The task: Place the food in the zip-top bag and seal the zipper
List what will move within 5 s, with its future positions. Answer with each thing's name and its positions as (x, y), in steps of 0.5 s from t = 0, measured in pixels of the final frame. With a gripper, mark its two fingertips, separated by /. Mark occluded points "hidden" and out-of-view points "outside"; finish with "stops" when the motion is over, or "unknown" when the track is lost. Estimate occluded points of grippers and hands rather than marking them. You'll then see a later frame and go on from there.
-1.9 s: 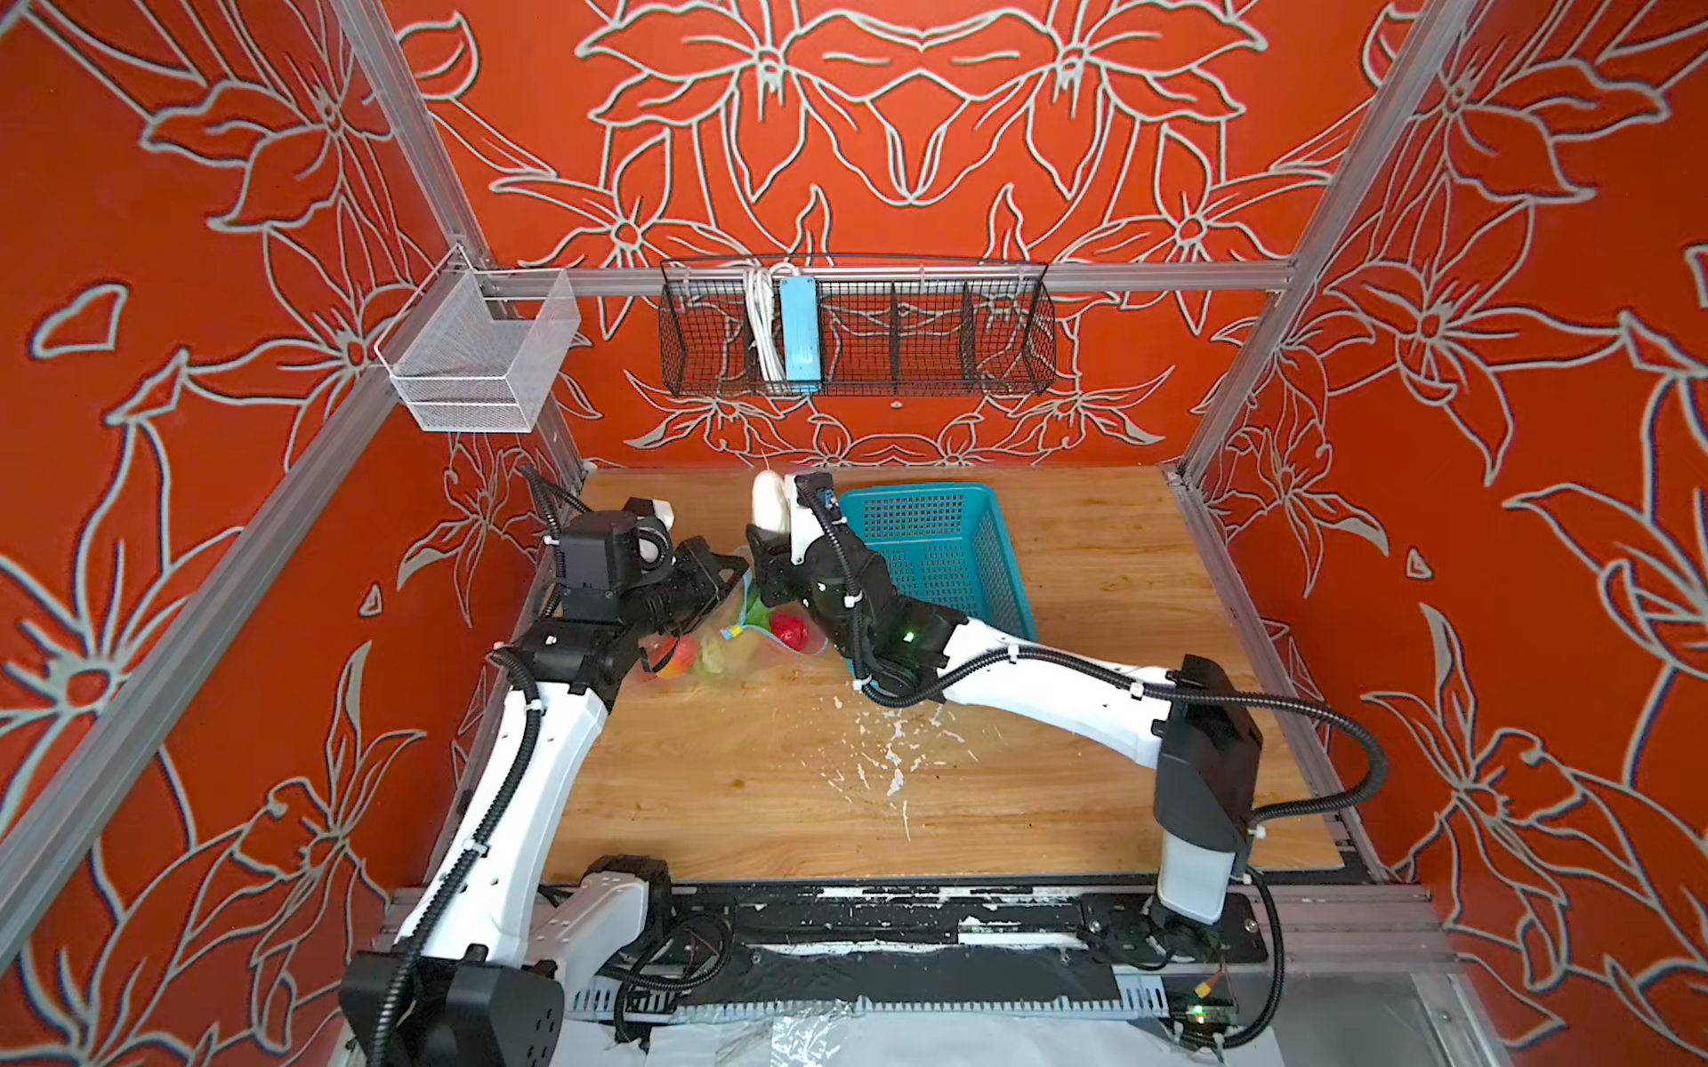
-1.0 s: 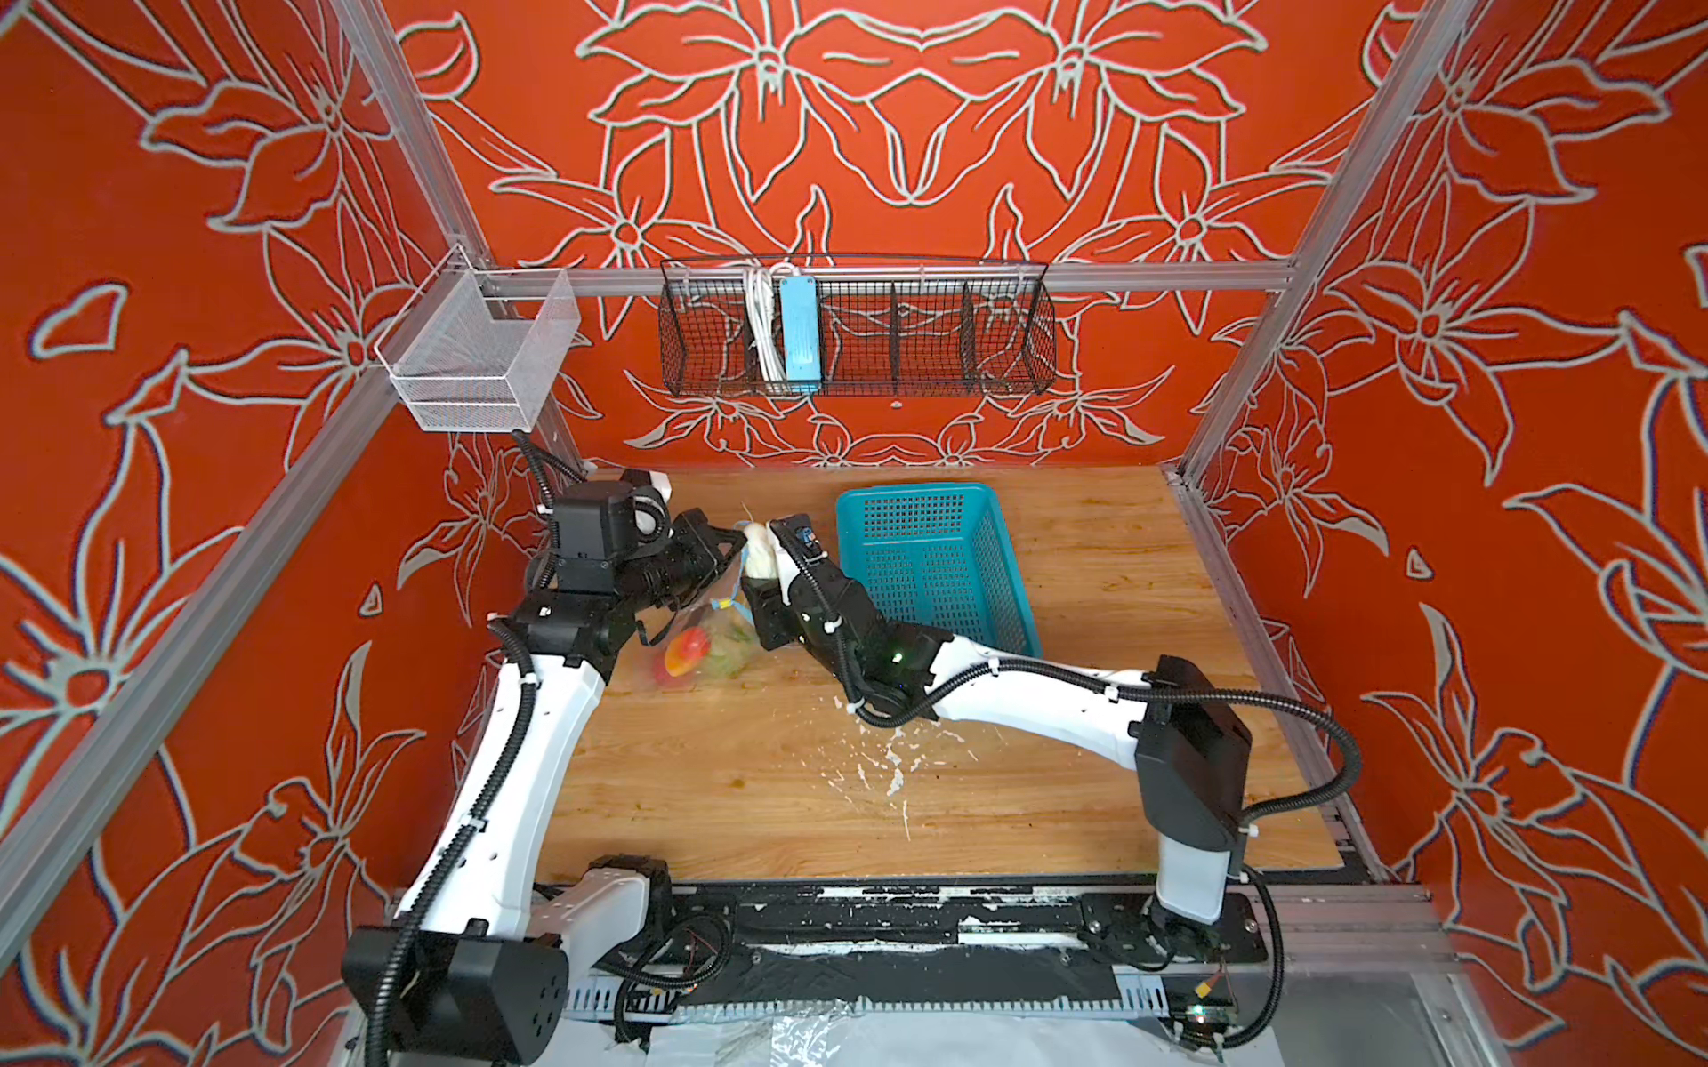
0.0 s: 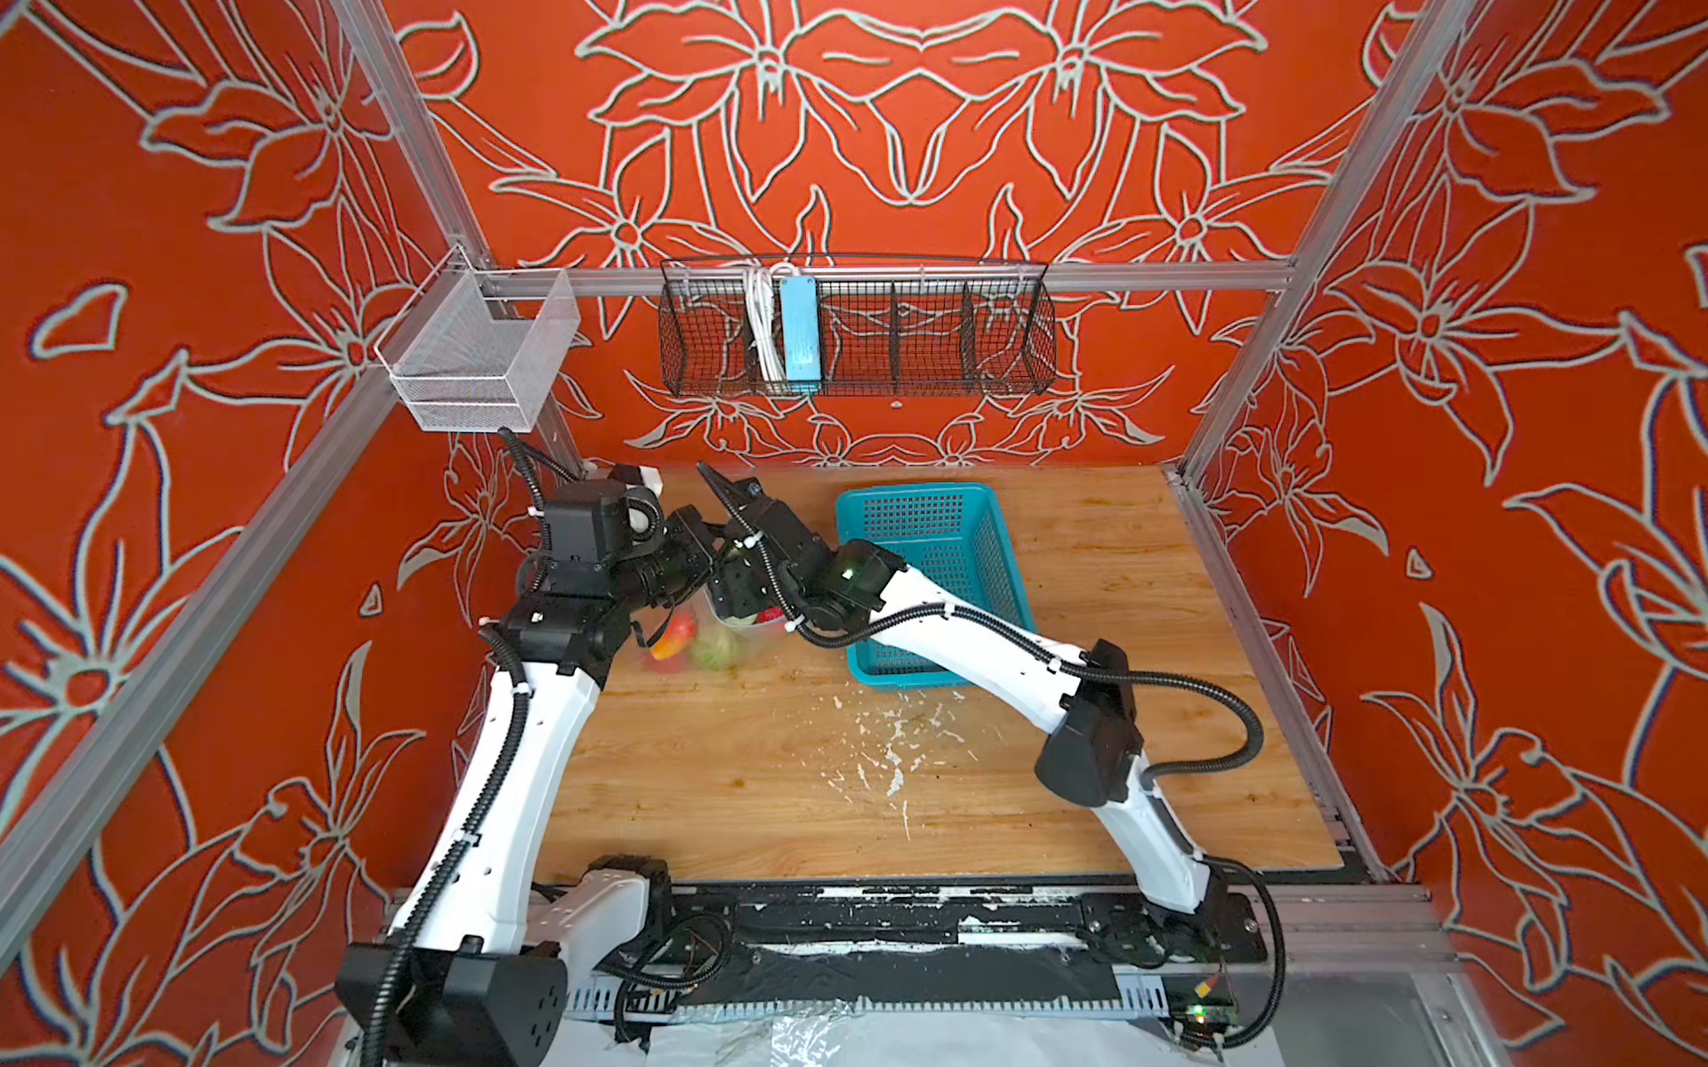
clear zip-top bag with toy food: (721, 614) (726, 619) (726, 624) (726, 627) (726, 630) (726, 632) (726, 633) (730, 636) (748, 629) stops
white toy radish: (731, 611) (734, 624) (734, 630) (734, 638) hidden hidden hidden hidden hidden (761, 635) (762, 632)
left gripper: (729, 536)/(729, 544) (734, 547)/(734, 555) (734, 558)/(734, 566) (731, 563)/(731, 571) (731, 566)/(731, 574) (729, 568)/(729, 576) (728, 569)/(728, 577) (710, 562)/(714, 576) (658, 528)/(676, 564) (667, 582)/(679, 623) (699, 585)/(694, 637)
right gripper: (715, 592)/(750, 600) (737, 574)/(755, 614) (739, 595)/(766, 624) (749, 695)/(774, 679) (731, 702)/(750, 675) (721, 694)/(737, 667) (709, 680)/(724, 661) (708, 662)/(717, 656) (709, 630)/(714, 633) (704, 580)/(709, 584) (699, 551)/(704, 558)

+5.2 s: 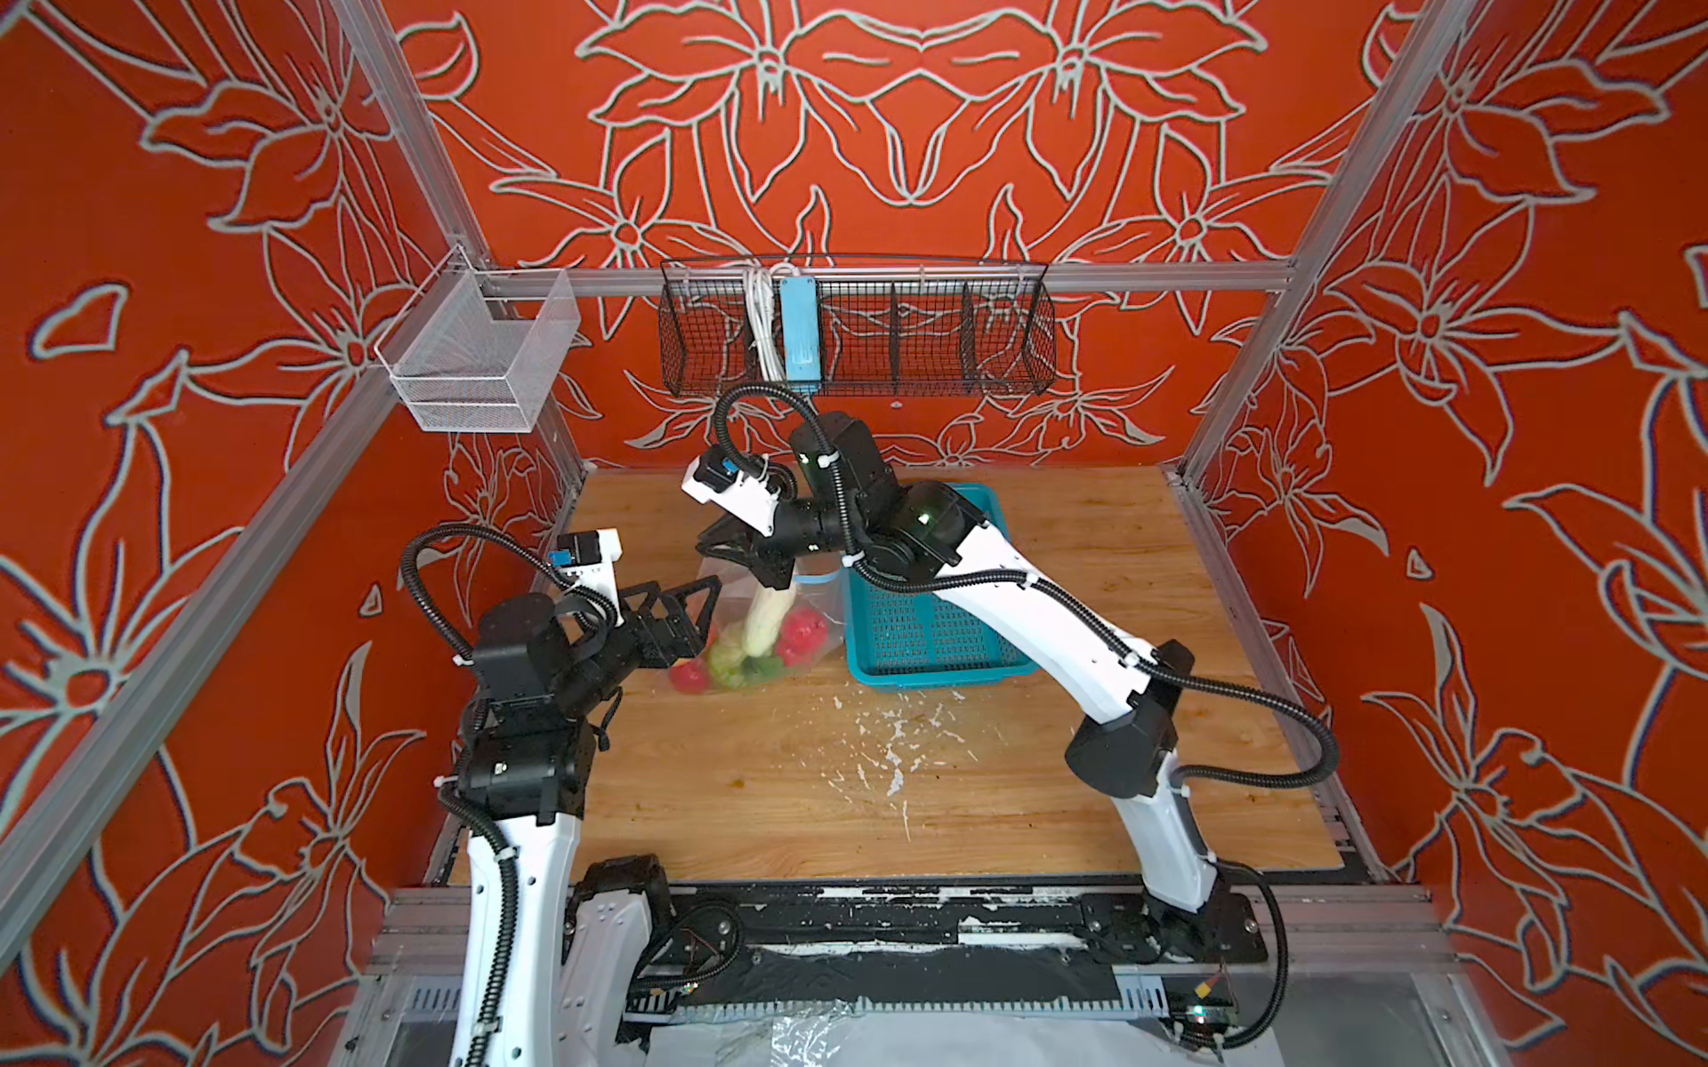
left gripper: (715, 576)/(702, 635) (726, 582)/(707, 638) (715, 570)/(698, 624) (687, 564)/(720, 583) (680, 565)/(737, 586) (708, 566)/(738, 580) (728, 567)/(734, 574) stops
right gripper: (697, 544)/(702, 552) (688, 552)/(694, 560) (691, 552)/(696, 560) (691, 552)/(697, 560) (698, 556)/(703, 564) (702, 556)/(708, 564) (706, 555)/(711, 563) (726, 539)/(729, 555) (754, 519)/(750, 550) (745, 534)/(742, 573) (735, 554)/(737, 588)

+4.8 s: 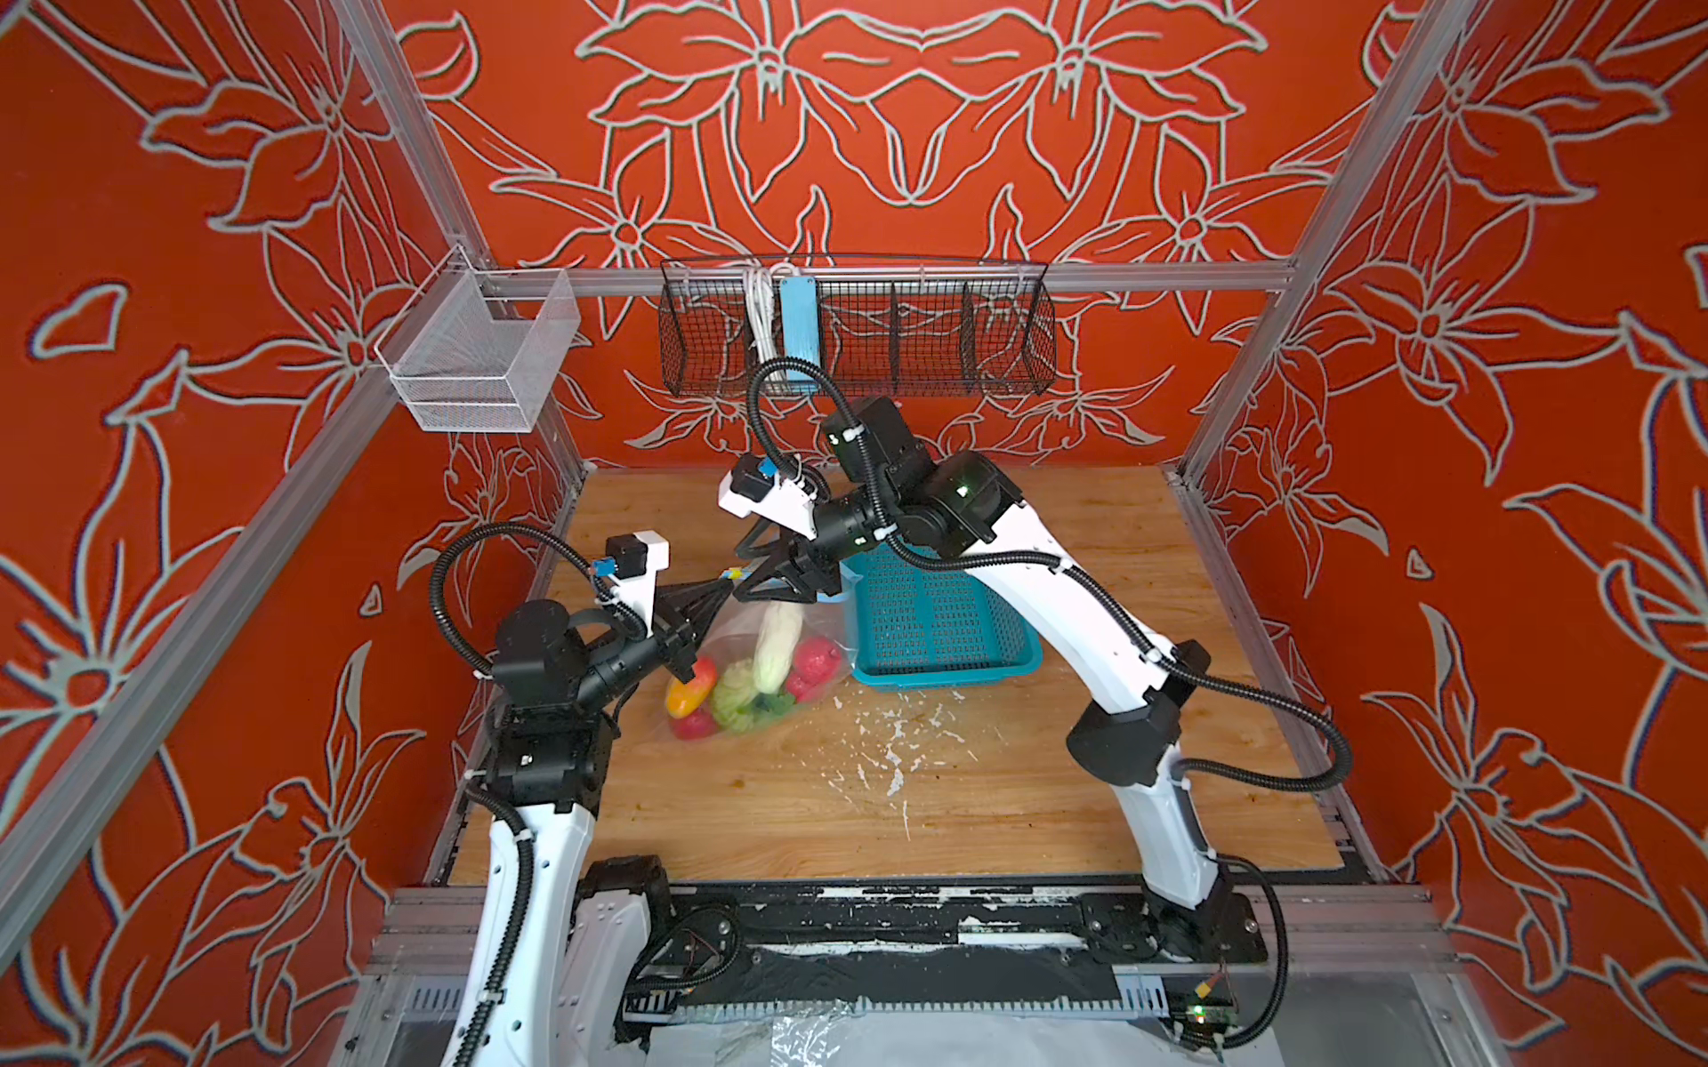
left gripper: (729, 576)/(734, 582) (729, 576)/(734, 582) (728, 576)/(733, 581) (725, 573)/(730, 578) (717, 570)/(723, 576) (700, 564)/(705, 572) (675, 555)/(681, 564) (652, 543)/(664, 556) (653, 539)/(692, 543) (682, 554)/(746, 562) (706, 561)/(746, 569)
right gripper: (737, 547)/(737, 590) (732, 562)/(736, 585) (726, 568)/(732, 579) (729, 569)/(734, 579) (733, 571)/(736, 582) (743, 571)/(747, 581) (771, 574)/(776, 582) (819, 585)/(824, 593) (840, 588)/(845, 596) (816, 586)/(821, 594) (809, 586)/(814, 594)

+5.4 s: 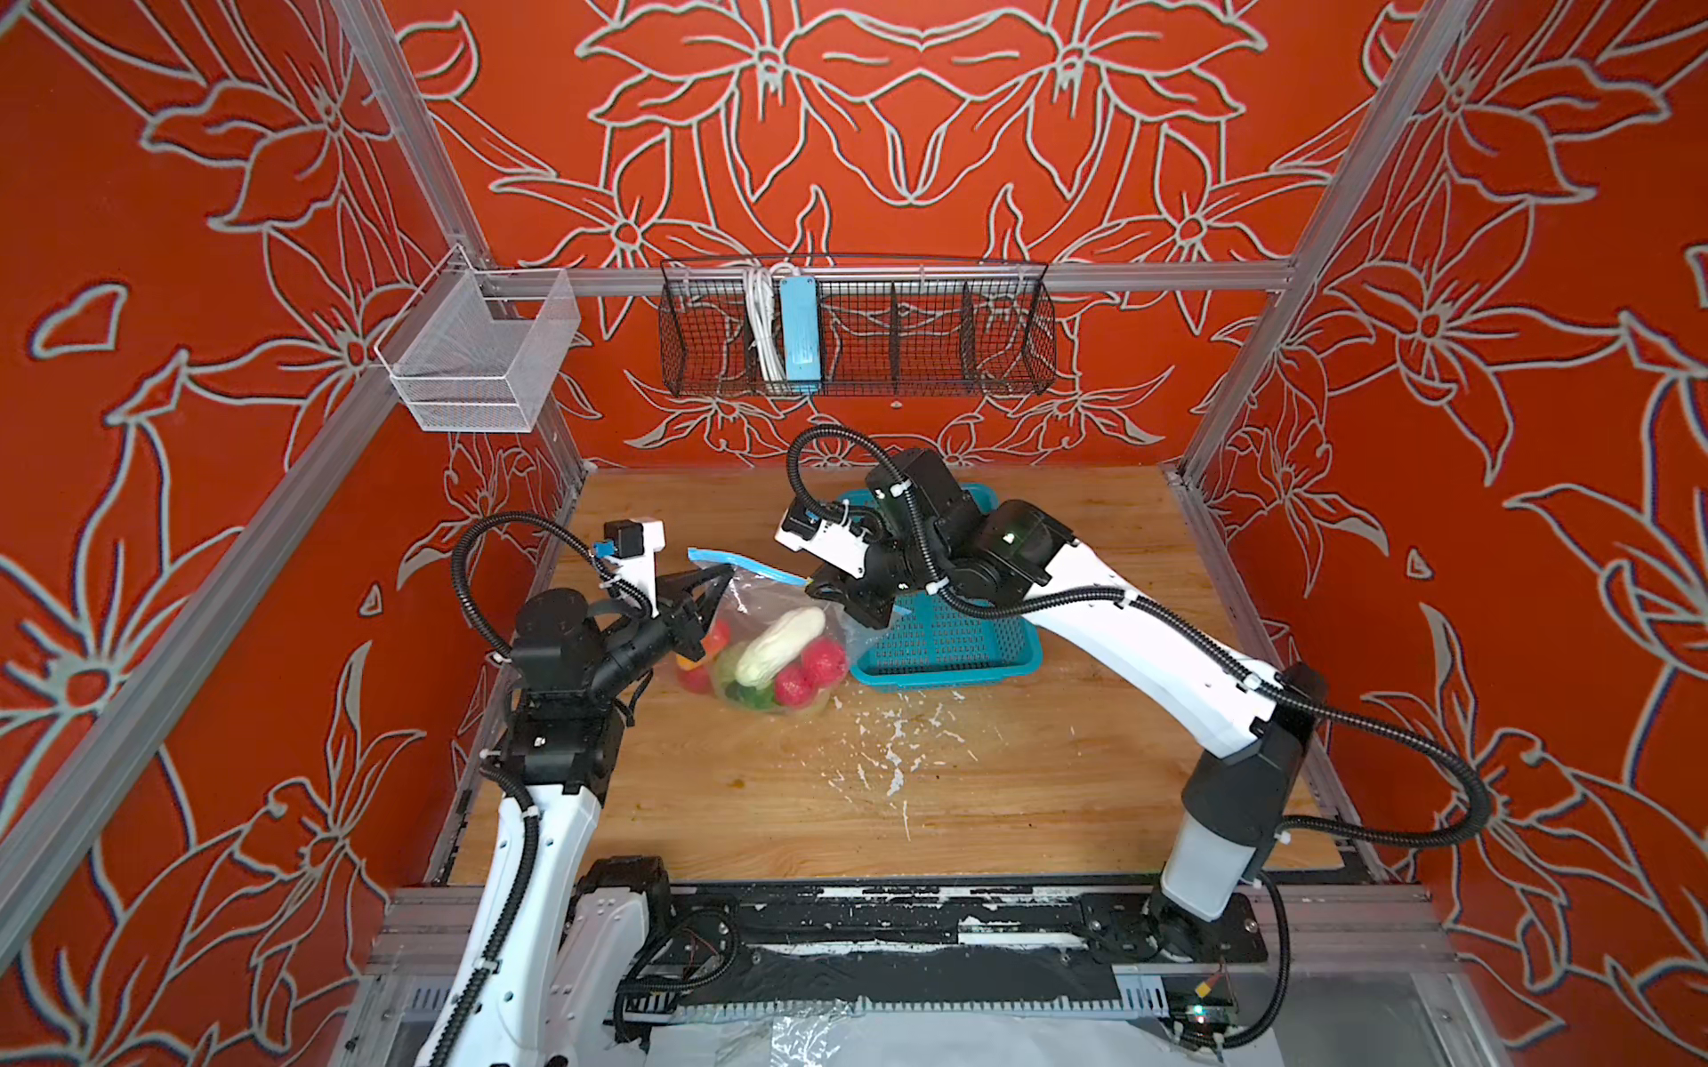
clear zip-top bag with toy food: (769, 635) (756, 633) (747, 635) (742, 639) (726, 647) (710, 664) (725, 661) (734, 657) stops
white toy radish: (771, 654) (755, 651) (741, 654) (735, 657) (723, 667) (703, 684) (709, 665) (712, 651) stops
left gripper: (726, 563)/(734, 571) (706, 553)/(711, 561) (688, 558)/(693, 566) (683, 561)/(688, 569) (663, 568)/(669, 576) (640, 584)/(648, 592) (665, 571)/(672, 579) (677, 552)/(685, 562) (669, 524)/(683, 541) (661, 496)/(681, 519) (676, 523)/(700, 560)
right gripper: (806, 584)/(811, 592) (805, 588)/(810, 596) (836, 606)/(842, 614) (850, 609)/(855, 617) (840, 616)/(845, 624) (822, 627)/(828, 635) (797, 572)/(802, 580) (791, 533)/(798, 546) (812, 519)/(825, 544) (834, 504)/(851, 542) (970, 529)/(983, 582)

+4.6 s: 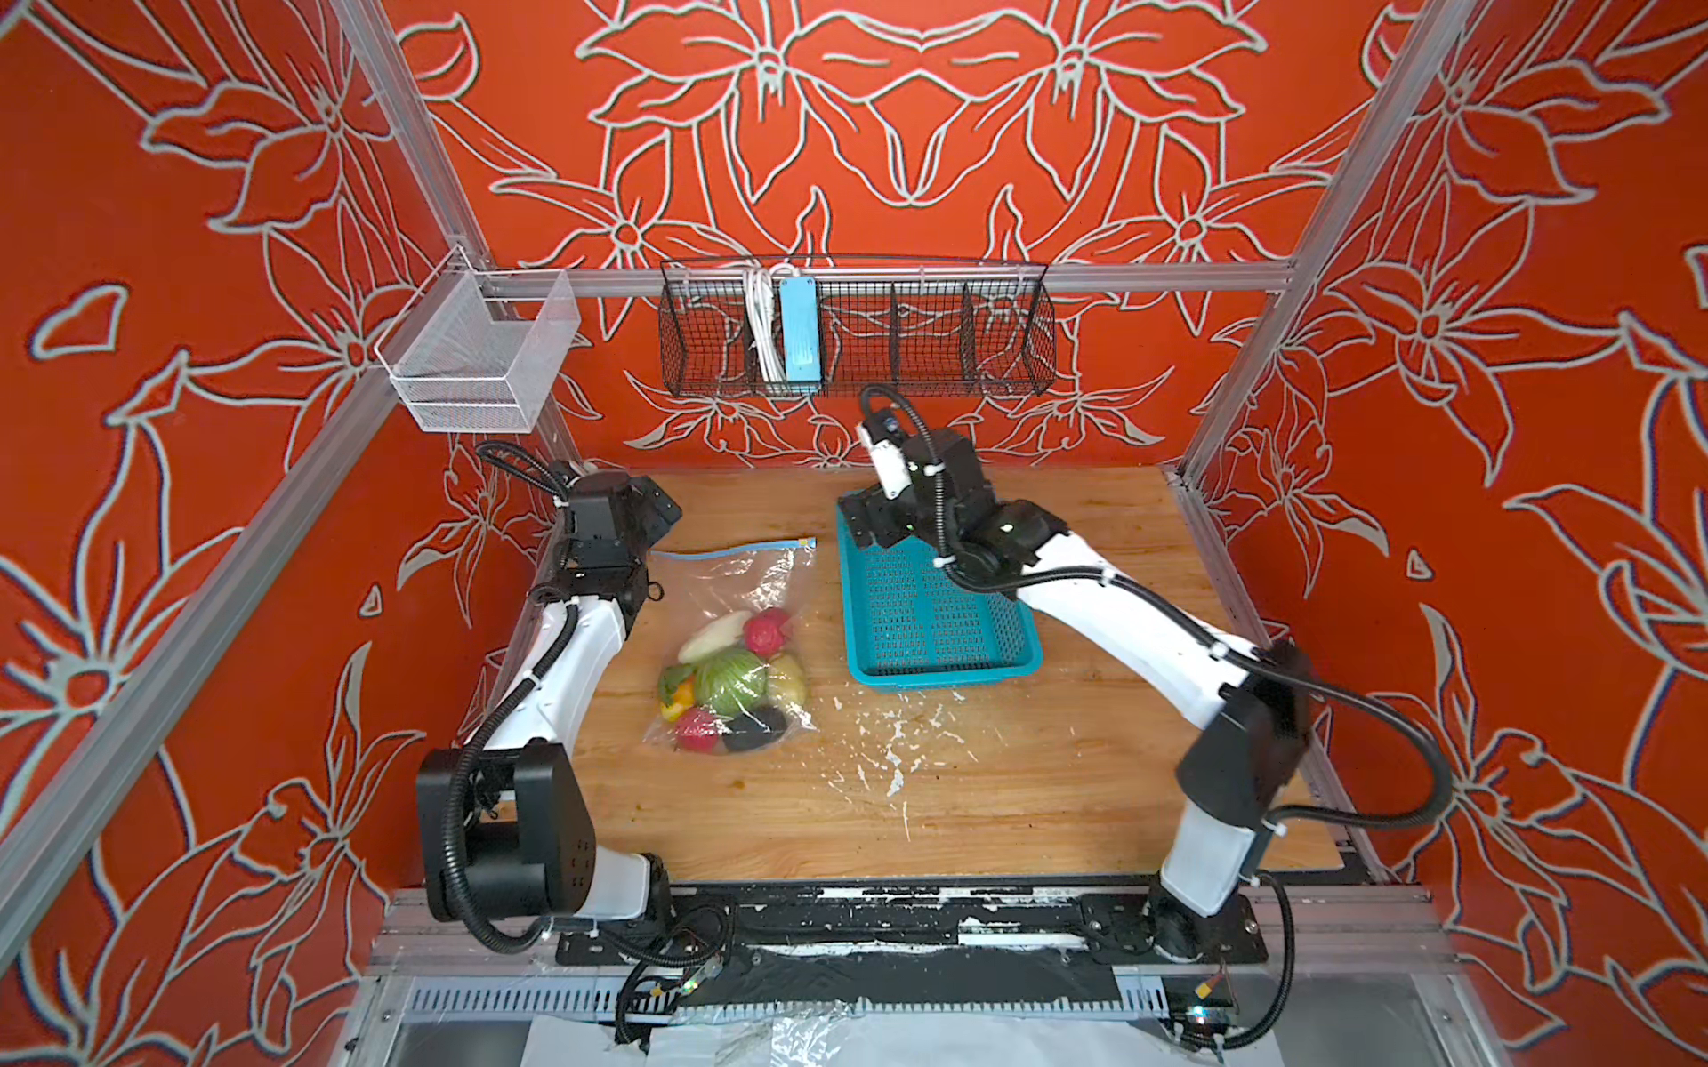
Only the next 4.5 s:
left gripper: (659, 491)/(680, 515) (680, 531)/(705, 571) (678, 600)/(705, 643) (678, 632)/(705, 675) (689, 628)/(711, 670) (699, 623)/(717, 666) stops
right gripper: (838, 501)/(857, 542) (1003, 536)/(1014, 592) (1076, 576)/(1078, 638) (1081, 592)/(1078, 638) (1092, 604)/(1086, 646) (1102, 615)/(1094, 654) (1113, 627)/(1102, 662) (1097, 635)/(1086, 675) (1078, 622)/(1073, 664) (1076, 622)/(1073, 664)

